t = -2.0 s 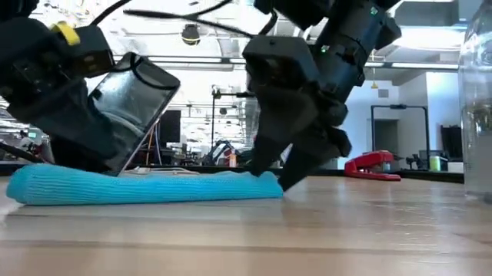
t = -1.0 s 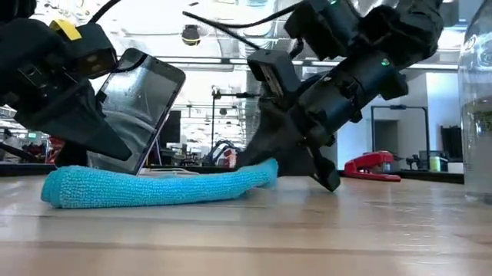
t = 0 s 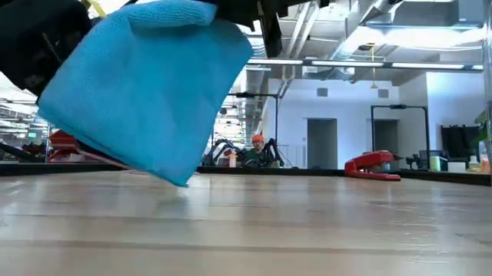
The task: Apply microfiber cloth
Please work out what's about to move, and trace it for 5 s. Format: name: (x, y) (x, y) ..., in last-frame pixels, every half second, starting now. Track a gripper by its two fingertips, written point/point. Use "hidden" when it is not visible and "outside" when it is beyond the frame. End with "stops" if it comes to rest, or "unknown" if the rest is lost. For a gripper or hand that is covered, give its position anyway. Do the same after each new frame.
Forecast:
blue microfiber cloth: (148, 86) (148, 78) (150, 66) (150, 72) (152, 78) (157, 84) (148, 42) (138, 42) (157, 40) (183, 35) (192, 29)
smartphone with pink back: (127, 103) (127, 77) (128, 66) (130, 70) (133, 77) (136, 70) (137, 49) (136, 43) (139, 38) (143, 32) (145, 29)
left gripper: (119, 123)/(111, 134) (119, 83)/(111, 94) (122, 68)/(114, 79) (125, 70)/(118, 80) (130, 77)/(122, 87) (135, 67)/(127, 78) (137, 45)/(130, 57) (136, 39)/(129, 50) (140, 33)/(134, 45) (146, 27)/(140, 39) (148, 22)/(142, 35)
right gripper: (171, 9)/(178, 20) (165, 0)/(174, 8) outside (169, 1)/(178, 10) (169, 0)/(178, 8) (176, 0)/(185, 6) outside outside outside outside outside

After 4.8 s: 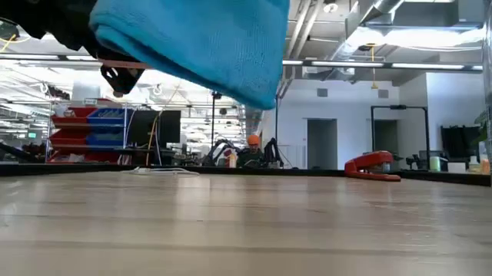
blue microfiber cloth: (198, 32) (182, 25) (166, 18) (161, 16) (159, 16) (154, 21) (160, 32) (164, 37) (148, 41) (139, 47) (140, 56)
smartphone with pink back: (146, 29) (144, 28) (142, 27) (144, 33) (148, 41) (150, 55) (146, 58) (144, 46) (141, 45) stops
left gripper: (149, 23)/(143, 35) (147, 22)/(141, 34) (145, 20)/(139, 32) (147, 26)/(141, 38) (150, 33)/(144, 44) (151, 45)/(145, 56) (147, 48)/(141, 59) (146, 37)/(140, 48) stops

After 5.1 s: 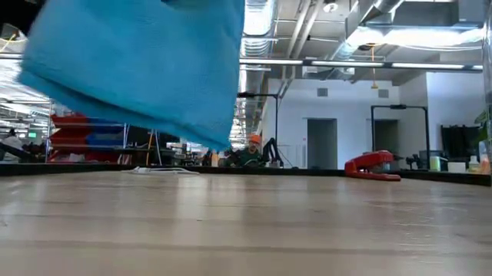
blue microfiber cloth: (140, 58) (146, 45) (184, 81) (146, 32) (143, 89) (144, 89) (146, 89) (174, 102) (213, 133) (209, 101) (193, 53)
smartphone with pink back: (140, 48) (139, 48) (136, 39) (138, 42) (138, 48) (138, 46) (138, 45) (142, 35) (147, 19) (149, 17) (151, 20)
left gripper: (143, 38)/(137, 50) (142, 38)/(136, 50) (139, 30)/(133, 41) (141, 33)/(135, 44) (141, 38)/(135, 50) (141, 37)/(135, 48) (141, 35)/(135, 46) (146, 25)/(140, 37) (154, 8)/(148, 20) (156, 7)/(150, 19) (158, 9)/(151, 21)
right gripper: (160, 0)/(169, 2) outside (231, 2)/(241, 9) outside (172, 6)/(183, 11) outside outside outside (228, 78)/(238, 78) outside outside

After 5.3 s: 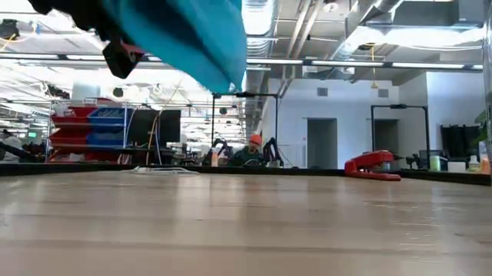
blue microfiber cloth: (183, 25) (189, 103) (207, 146) (183, 167) (172, 173) stops
smartphone with pink back: (152, 21) (150, 26) (151, 7) (145, 3) (137, 2) (137, 3) (146, 7) (156, 13) (166, 18) (170, 28) (149, 54)
left gripper: (158, 11)/(152, 23) (157, 15)/(151, 27) (156, 3)/(145, 9) (152, 0)/(141, 5) (145, 0)/(135, 5) (145, 0)/(135, 5) (153, 0)/(142, 5) (163, 1)/(151, 6) (172, 1)/(160, 7) (177, 3)/(165, 12) (156, 31)/(145, 39)
right gripper: outside (206, 43)/(217, 46) (204, 91)/(217, 96) (215, 29)/(228, 24) outside outside outside outside outside outside (200, 74)/(194, 44)

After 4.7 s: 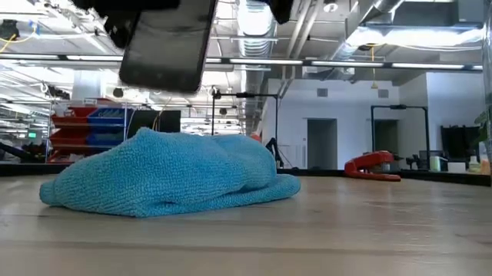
blue microfiber cloth: (171, 175) (171, 175) (171, 179) (178, 138) (177, 34) (154, 41) (165, 49) (168, 45) (176, 32) (191, 19) (206, 21)
smartphone with pink back: (171, 32) (135, 68) (122, 90) (123, 84) (137, 60) (151, 35) (154, 36) (158, 45) (157, 52) (152, 55) (158, 54)
left gripper: (178, 4)/(166, 14) (141, 49)/(131, 55) (133, 71)/(121, 77) (134, 67)/(123, 73) (145, 42)/(135, 52) (158, 22)/(148, 32) (161, 23)/(152, 33) (167, 29)/(157, 39) (167, 34)/(156, 44) (164, 36)/(153, 46) (169, 34)/(158, 44)
right gripper: outside (200, 74)/(194, 44) (183, 187)/(181, 156) (164, 127)/(172, 120) (154, 8)/(162, 11) (132, 38)/(142, 31) (144, 50)/(154, 43) (150, 44)/(159, 37) (159, 25)/(168, 21) (173, 4)/(182, 5) (181, 5)/(191, 3)

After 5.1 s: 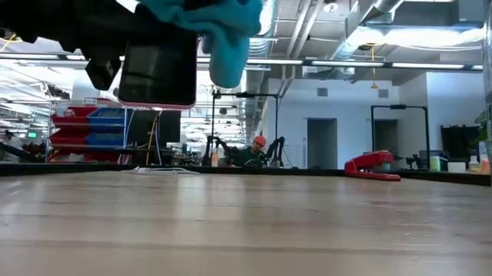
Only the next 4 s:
blue microfiber cloth: (209, 21) (240, 101) (200, 138) (160, 175) stops
smartphone with pink back: (160, 54) (144, 56) (130, 46) (115, 37) (101, 47) (87, 57) (75, 65) (74, 67) (95, 58)
left gripper: (171, 34)/(160, 43) (152, 34)/(141, 43) (141, 23)/(130, 33) (129, 12)/(118, 23) (122, 21)/(112, 32) (115, 30)/(105, 41) (109, 37)/(100, 48) (107, 39)/(99, 50) (101, 20)/(81, 42)
right gripper: (183, 6)/(192, 3) (226, 74)/(235, 67) outside outside outside outside (177, 44)/(174, 2) (146, 49)/(135, 17) (153, 44)/(153, 18)

